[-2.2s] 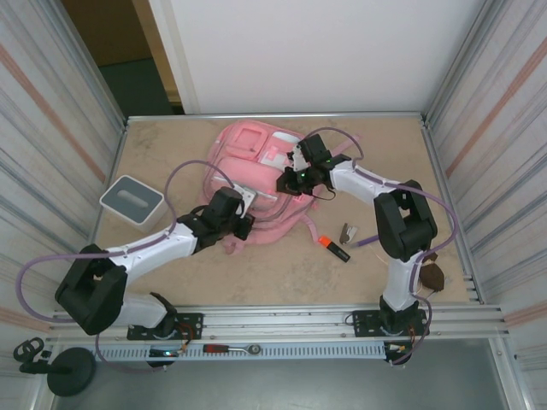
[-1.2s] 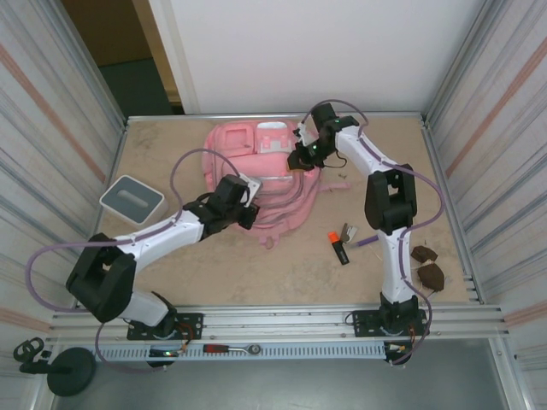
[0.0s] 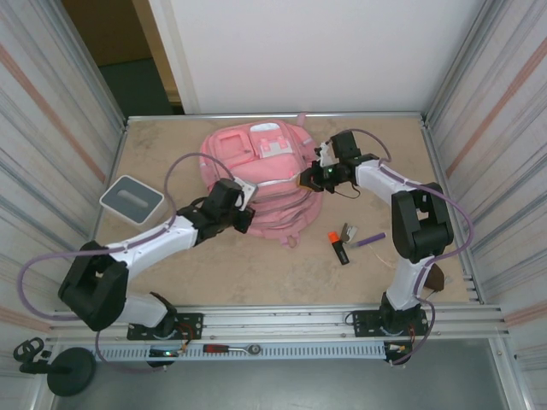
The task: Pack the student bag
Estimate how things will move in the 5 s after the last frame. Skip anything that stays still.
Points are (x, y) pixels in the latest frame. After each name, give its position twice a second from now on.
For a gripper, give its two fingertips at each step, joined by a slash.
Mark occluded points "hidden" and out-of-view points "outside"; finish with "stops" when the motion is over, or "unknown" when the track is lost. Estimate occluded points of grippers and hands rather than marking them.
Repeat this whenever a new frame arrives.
orange and black highlighter: (338, 248) (338, 248) (338, 248) (338, 248) (338, 248) (338, 248) (336, 248) (334, 248) (331, 248) (307, 219) (276, 182)
robot's left gripper: (250, 211)/(250, 211) (229, 204)/(229, 204) (223, 190)/(232, 193) (253, 177)/(269, 199) (267, 171)/(278, 195) (271, 178)/(273, 182) (271, 174)/(272, 174) (272, 174)/(273, 174) (273, 173)/(273, 174) (271, 158)/(271, 159) (274, 151)/(275, 151)
robot's right gripper: (299, 184)/(299, 184) (302, 183)/(302, 183) (302, 183)/(302, 183) (299, 176)/(299, 176) (298, 174)/(298, 174) (299, 173)/(303, 176) (324, 219)/(343, 220) (330, 255)/(352, 254) (331, 251)/(337, 251) (298, 223)/(303, 222) (271, 175)/(276, 179)

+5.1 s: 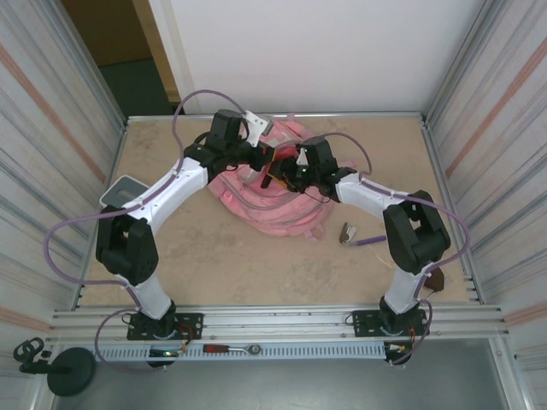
small gray stapler: (348, 233) (348, 233) (347, 233) (343, 227) (328, 204) (288, 165) (282, 160) stops
purple pen: (368, 241) (368, 241) (368, 241) (368, 241) (368, 241) (368, 241) (368, 241) (368, 241) (367, 240) (357, 236) (341, 215)
robot's right gripper: (269, 171)/(276, 178) (303, 180)/(315, 186) (338, 220)/(359, 227) (335, 226)/(348, 230) (333, 194)/(340, 197) (282, 152)/(291, 159) (318, 168)/(332, 176) (359, 224)/(381, 237) (359, 231)/(372, 239) (356, 235)/(359, 237) (350, 215)/(353, 216)

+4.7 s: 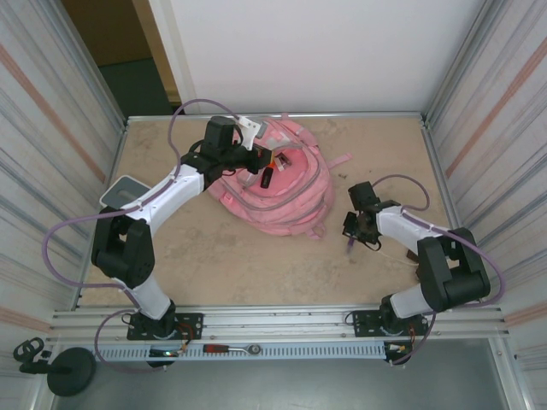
pink backpack: (271, 176) (271, 176) (271, 176) (271, 176) (271, 176) (271, 176) (271, 176) (271, 176) (272, 177) (275, 181) (278, 185)
purple pen: (352, 236) (333, 202) (287, 171) (275, 172) (269, 172) hidden hidden hidden hidden hidden hidden
robot's left gripper: (273, 154)/(273, 155) (272, 154)/(273, 154) (273, 154)/(273, 154) (272, 153)/(272, 153) (271, 152)/(271, 152) (279, 172)/(283, 175) (259, 169)/(273, 179) (233, 169)/(249, 171) (245, 175)/(257, 177) (268, 197)/(278, 201) (271, 203)/(283, 207)
robot's right gripper: (352, 233)/(355, 234) (332, 197)/(335, 198) (282, 164)/(286, 168) (277, 171)/(282, 175) (270, 173)/(273, 174) (314, 168)/(326, 172) (310, 180)/(326, 185) (296, 181)/(314, 182) (314, 192)/(330, 197) (328, 175)/(334, 178) (332, 186)/(346, 190)

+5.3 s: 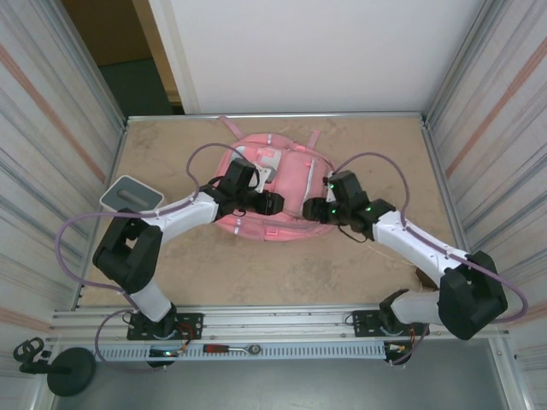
robot's left gripper: (273, 202)/(283, 205) (276, 201)/(282, 202) (276, 201)/(282, 203) (276, 201)/(282, 203) (275, 201)/(282, 203) (275, 201)/(279, 202) (273, 201)/(279, 202) (278, 195)/(288, 208) (294, 200)/(296, 213) (288, 207)/(288, 210) (266, 197)/(267, 208)
robot's right gripper: (307, 209)/(320, 211) (292, 218)/(302, 220) (291, 220)/(299, 221) (290, 219)/(299, 221) (294, 218)/(297, 219) (302, 220)/(303, 220) (316, 219)/(316, 219) (315, 219)/(315, 219) (312, 217)/(312, 217) (318, 213)/(318, 213) (309, 211)/(309, 211)

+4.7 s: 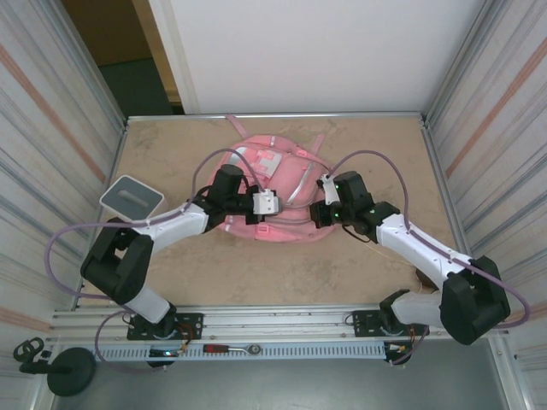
pink backpack: (276, 190) (271, 192) (270, 194) (266, 196) (259, 198) (258, 198) (257, 198) (253, 200) stops
robot's left gripper: (280, 204)/(280, 207) (268, 197)/(270, 215) (287, 206)/(287, 220) (277, 212)/(277, 216) (256, 208)/(259, 224) (278, 205)/(282, 222) (275, 213)/(276, 215) (254, 215)/(255, 216) (266, 211)/(270, 229) (276, 215)/(278, 222) (274, 217)/(274, 219)
robot's right gripper: (313, 210)/(313, 210) (303, 216)/(303, 216) (296, 220)/(296, 220) (308, 211)/(308, 211) (299, 210)/(299, 210) (298, 212)/(298, 212) (302, 212)/(302, 212) (308, 207)/(308, 207) (306, 212)/(306, 212) (306, 213)/(306, 213) (300, 216)/(301, 216)

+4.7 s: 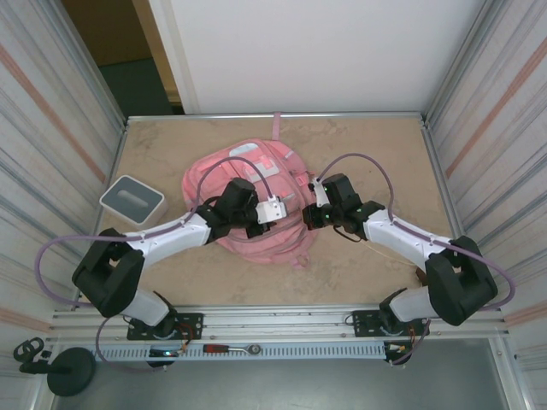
pink backpack: (251, 201) (251, 201) (250, 204) (261, 215) (257, 211) (260, 212) (268, 210) (282, 202) stops
robot's left gripper: (276, 216)/(277, 218) (274, 217)/(275, 219) (268, 219)/(269, 221) (265, 222)/(265, 224) (265, 220)/(266, 222) (266, 222)/(266, 224) (270, 221)/(270, 223) (272, 203)/(275, 217) (231, 172)/(251, 194) (158, 183)/(193, 187) (160, 196)/(192, 199)
robot's right gripper: (304, 214)/(304, 214) (298, 217)/(300, 216) (300, 217)/(300, 217) (307, 212)/(307, 212) (305, 207)/(309, 206) (320, 185)/(335, 190) (319, 180)/(319, 180) (342, 183)/(349, 188) (350, 154)/(377, 157) (375, 166)/(412, 171) (384, 195)/(417, 203)

